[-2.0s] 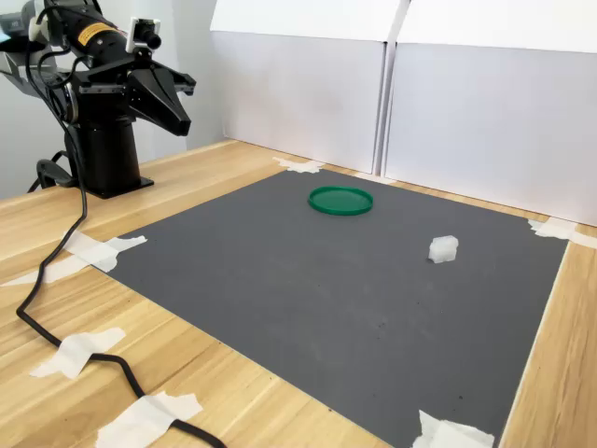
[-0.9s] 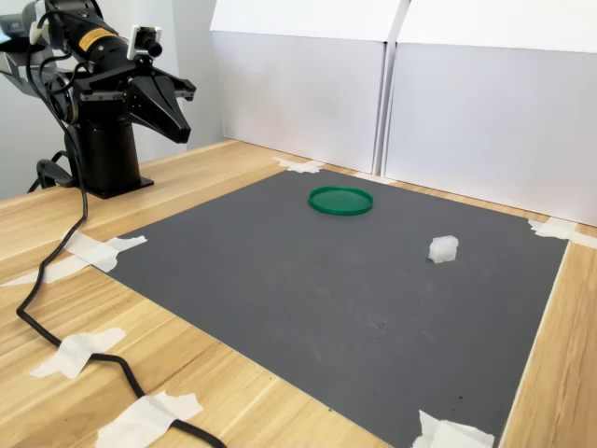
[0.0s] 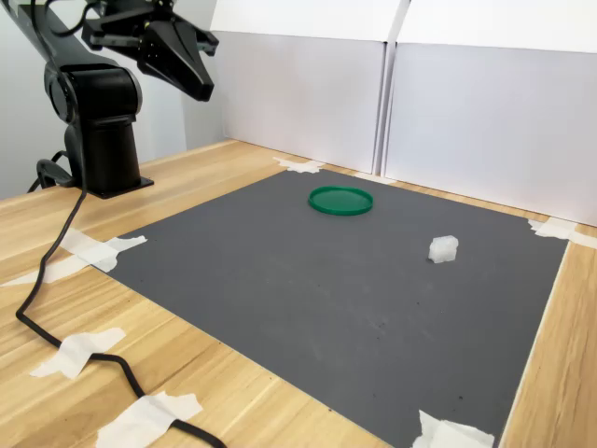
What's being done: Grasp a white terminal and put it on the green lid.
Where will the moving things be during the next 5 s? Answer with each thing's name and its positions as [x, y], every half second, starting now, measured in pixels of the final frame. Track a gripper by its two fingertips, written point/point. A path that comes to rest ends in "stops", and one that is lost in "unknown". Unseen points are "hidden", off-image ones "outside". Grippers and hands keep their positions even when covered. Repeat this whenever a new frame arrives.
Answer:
gripper: [207, 99]/[207, 99] [238, 90]/[238, 90] [293, 116]/[290, 117] [367, 140]/[380, 168] [403, 168]/[437, 193] [404, 199]/[439, 227] [411, 203]/[446, 232] [415, 203]/[451, 232] [412, 208]/[448, 237] [407, 219]/[446, 246] [424, 232]/[464, 262]

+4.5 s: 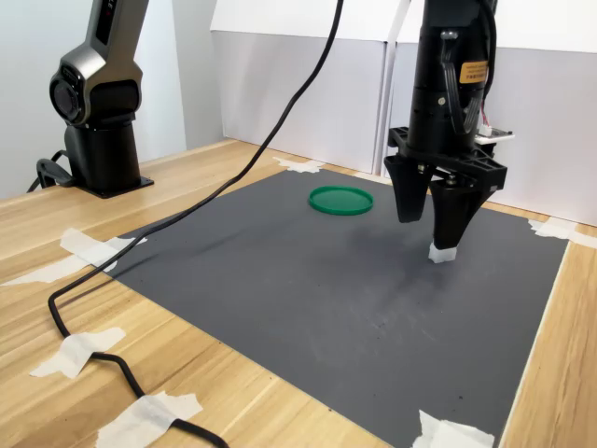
white terminal: [443, 249] [443, 249] [443, 249] [444, 250] [445, 251] [447, 247] [445, 200] [403, 151] [338, 162] [340, 179] [337, 192]
gripper: [407, 219]/[446, 246] [424, 232]/[464, 262] [413, 230]/[449, 263] [414, 235]/[448, 267] [427, 246]/[446, 262] [440, 254]/[448, 261] [443, 200]/[451, 205] [401, 149]/[408, 153] [336, 164]/[340, 168] [338, 181]/[342, 185] [332, 191]/[340, 200]

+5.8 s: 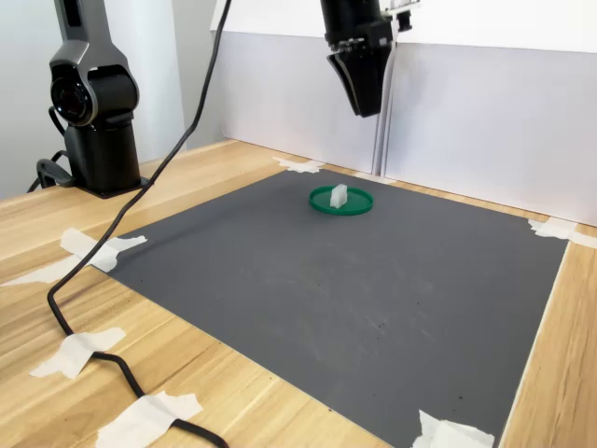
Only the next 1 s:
gripper: [363, 118]/[370, 121] [275, 44]/[275, 44] [191, 62]/[191, 62]

